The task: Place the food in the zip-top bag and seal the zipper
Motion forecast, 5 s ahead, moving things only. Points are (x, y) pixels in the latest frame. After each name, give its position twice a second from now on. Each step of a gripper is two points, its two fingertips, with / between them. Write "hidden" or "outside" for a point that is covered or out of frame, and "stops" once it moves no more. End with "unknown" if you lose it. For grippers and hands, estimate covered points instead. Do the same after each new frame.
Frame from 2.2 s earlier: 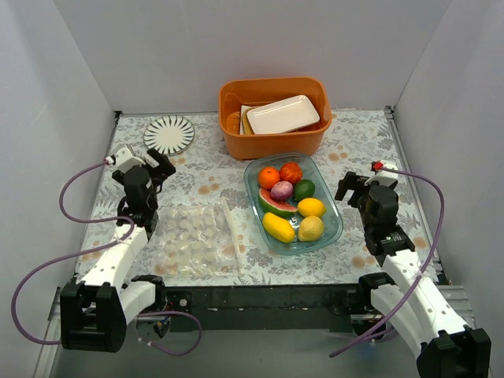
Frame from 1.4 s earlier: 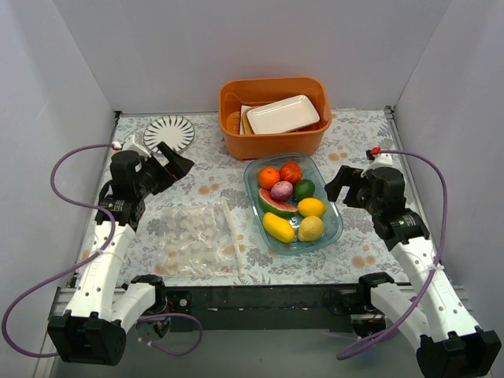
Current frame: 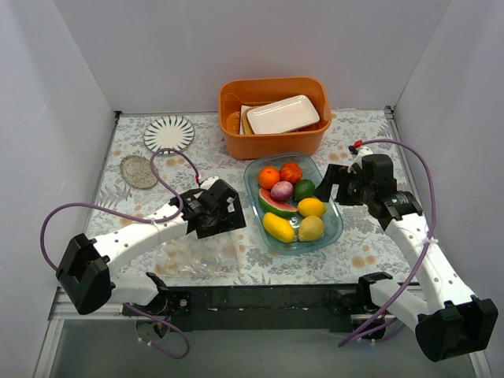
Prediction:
clear zip-top bag: (197, 240) (197, 240) (196, 240) (195, 240) (195, 240) (196, 238) (200, 229) (203, 222) (206, 217) stops
robot's left gripper: (213, 233)/(241, 225) (206, 235)/(231, 228) (206, 237)/(231, 229) (218, 232)/(239, 225) (225, 231)/(233, 229) (229, 230)/(230, 229) (233, 212)/(234, 211) (233, 208)/(235, 208) stops
robot's right gripper: (314, 192)/(336, 194) (314, 189)/(336, 189) (311, 191)/(332, 192) (310, 191)/(331, 192) (310, 191)/(331, 192) (309, 192)/(328, 193) (285, 198)/(300, 196) (257, 213)/(267, 209) (243, 221)/(252, 218) (239, 225)/(239, 225) (238, 225)/(238, 225)

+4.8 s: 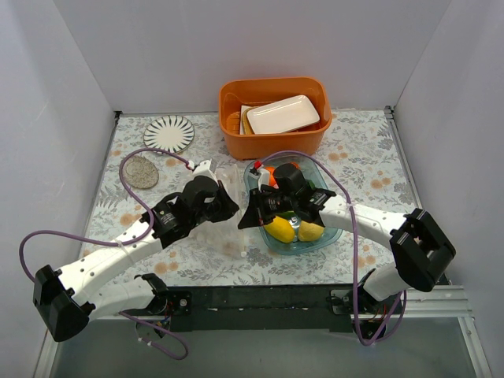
clear zip-top bag: (207, 215) (205, 214) (204, 214) (205, 214) (201, 214) (197, 217) stops
robot's left gripper: (236, 206)/(237, 206) (233, 206)/(234, 206) (231, 208)/(233, 208) (231, 209)/(232, 208) (207, 208)/(209, 207) (193, 211)/(195, 210) (199, 214)/(201, 213) (208, 209)/(210, 209) (215, 210)/(217, 209) stops
robot's right gripper: (238, 225)/(238, 225) (238, 223)/(244, 221) (239, 209)/(246, 207) (239, 211)/(242, 210) (234, 211)/(234, 211) (234, 214)/(234, 214) (228, 204)/(243, 199) (269, 197)/(289, 195) (275, 204)/(293, 202) (274, 213)/(291, 207) (272, 209)/(278, 207)

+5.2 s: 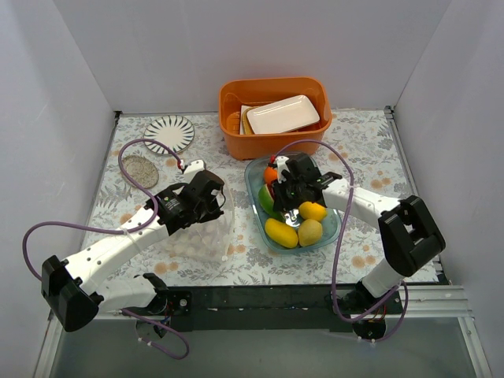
robot's right gripper: (274, 209)/(277, 207) (272, 212)/(279, 208) (268, 217)/(276, 212) (267, 212)/(271, 209) (267, 210)/(268, 209) (267, 210)/(278, 203) (266, 210)/(275, 203) (265, 209)/(273, 203) (264, 197)/(264, 197) (264, 199)/(280, 191) (272, 186)/(291, 190)

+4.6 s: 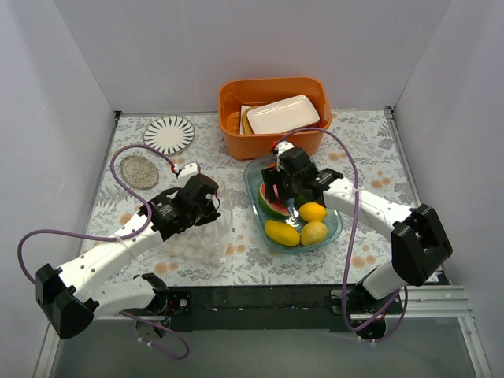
purple onion: (280, 192) (280, 192) (280, 192) (280, 191) (279, 186) (269, 182) (249, 197) (230, 211) (209, 223) (176, 240) (178, 239)
robot's left gripper: (213, 212)/(214, 211) (213, 212)/(215, 211) (213, 213)/(215, 212) (213, 213)/(215, 212) (213, 213)/(215, 212) (214, 212)/(216, 212) (218, 210)/(220, 209) (219, 208)/(221, 207) (214, 203)/(216, 203) (207, 201)/(208, 201) (209, 200)/(210, 199)
robot's right gripper: (267, 195)/(285, 189) (272, 187)/(291, 193) (275, 185)/(292, 194) (276, 189)/(291, 196) (275, 187)/(288, 193) (268, 183)/(281, 185) (238, 212)/(249, 209) (228, 214)/(239, 210) (227, 211)/(241, 204) (255, 192)/(277, 187) (294, 205)/(318, 204)

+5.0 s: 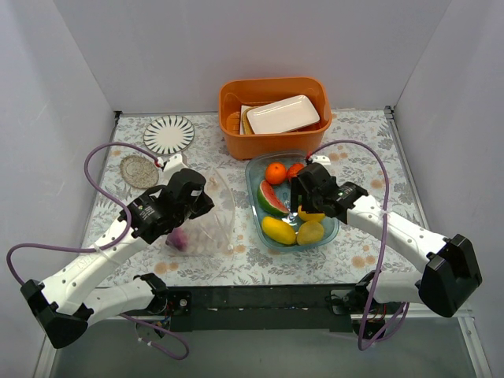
bright yellow lemon: (311, 212) (311, 212) (310, 214) (304, 214) (276, 210) (248, 206) (232, 208) (212, 217) (197, 224) stops
robot's right gripper: (294, 205)/(318, 204) (296, 209)/(318, 201) (298, 217)/(316, 207) (295, 215)/(310, 207) (277, 196)/(292, 190) (242, 198)/(253, 193) (226, 210)/(237, 205) (221, 201)/(234, 194) (226, 196)/(243, 189) (264, 210)/(287, 200) (267, 235)/(288, 225)

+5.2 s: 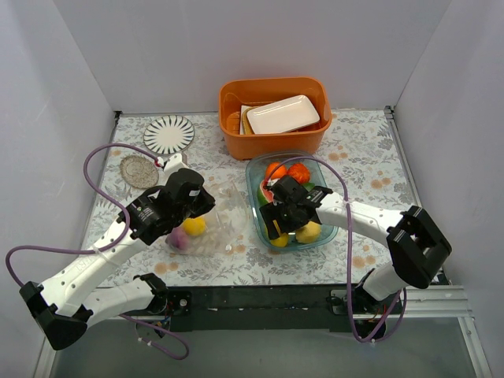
long yellow mango: (276, 230) (276, 230) (275, 228) (259, 213) (238, 211) (223, 210) (211, 221) (213, 221) stops
robot's right gripper: (270, 237)/(287, 229) (270, 238)/(287, 230) (271, 232)/(284, 226) (257, 216)/(269, 211) (235, 219)/(246, 215) (219, 210)/(235, 202) (244, 197)/(268, 188) (292, 224)/(319, 225) (297, 228)/(324, 234) (294, 232)/(315, 235) (292, 227)/(313, 229)

